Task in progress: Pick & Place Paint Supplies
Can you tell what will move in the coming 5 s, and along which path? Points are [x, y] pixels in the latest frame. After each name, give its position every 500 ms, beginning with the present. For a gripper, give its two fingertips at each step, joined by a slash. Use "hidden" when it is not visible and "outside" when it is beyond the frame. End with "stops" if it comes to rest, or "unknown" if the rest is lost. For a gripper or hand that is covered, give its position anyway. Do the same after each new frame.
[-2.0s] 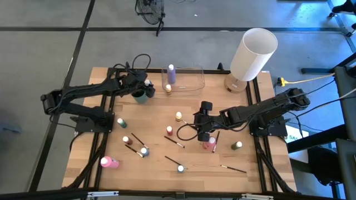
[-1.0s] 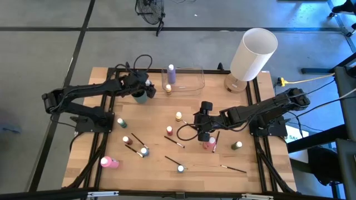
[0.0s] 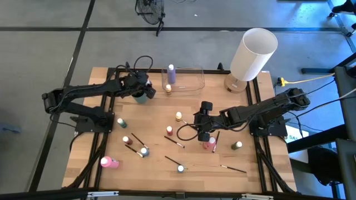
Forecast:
gray paint bottle: [149, 89] [150, 89] [150, 89] [150, 86] [150, 79] [155, 71] [169, 68] [182, 64] [185, 68] [184, 69] [183, 71]
robot's left gripper: [147, 81]/[152, 85] [148, 82]/[151, 84] [148, 82]/[151, 84] [148, 79]/[151, 82] [145, 72]/[148, 75] [150, 60]/[154, 63] [174, 50]/[176, 53] [183, 55]/[185, 58] [187, 59]/[189, 62] [185, 60]/[187, 63] [185, 63]/[187, 66]
robot's right gripper: [192, 126]/[194, 115] [192, 126]/[194, 115] [192, 126]/[194, 115] [192, 126]/[194, 115] [192, 126]/[194, 115] [192, 125]/[194, 114] [193, 121]/[196, 110] [195, 121]/[199, 110] stops

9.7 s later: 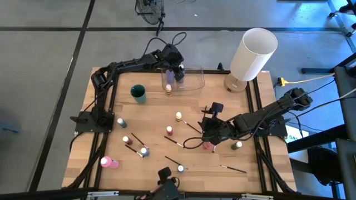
robot's left gripper: [182, 66]/[184, 70] [183, 66]/[185, 70] [184, 68]/[186, 73] [184, 67]/[187, 74] [184, 68]/[186, 74] [184, 68]/[186, 75] [184, 67]/[186, 75] [181, 58]/[184, 68] [169, 75]/[172, 85] [159, 103]/[159, 114] [156, 118]/[153, 130]

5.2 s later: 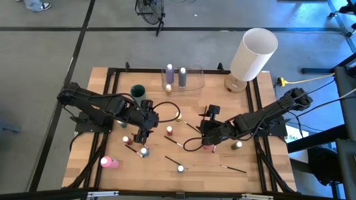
robot's left gripper: [155, 118]/[153, 131] [150, 128]/[150, 140] [148, 139]/[144, 152] [145, 145]/[141, 156] [144, 142]/[139, 153] [142, 139]/[137, 149] [141, 139]/[136, 149] [142, 140]/[137, 151] [144, 143]/[138, 154] [144, 145]/[139, 156] [147, 147]/[141, 157]
robot's right gripper: [196, 126]/[199, 115] [197, 126]/[199, 115] [194, 128]/[196, 117] [191, 128]/[193, 117] [190, 128]/[191, 116] [188, 124]/[190, 113] [187, 122]/[189, 110] [187, 124]/[189, 112] stops

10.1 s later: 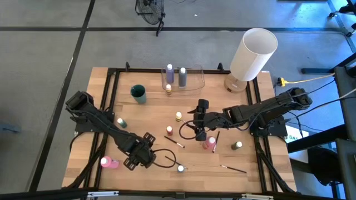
robot's left gripper: [149, 148]/[142, 158] [148, 148]/[142, 158] [148, 149]/[142, 157] [146, 150]/[142, 156] [146, 151]/[142, 156] [143, 139]/[140, 144] [142, 123]/[139, 129] [153, 94]/[151, 100] [164, 73]/[163, 79] [166, 73]/[166, 78] [167, 74]/[168, 78]
robot's right gripper: [186, 125]/[188, 113] [186, 125]/[188, 113] [186, 125]/[188, 113] [186, 125]/[188, 113] [186, 125]/[187, 113] [188, 125]/[189, 113] [202, 123]/[204, 111] [212, 120]/[215, 109] stops

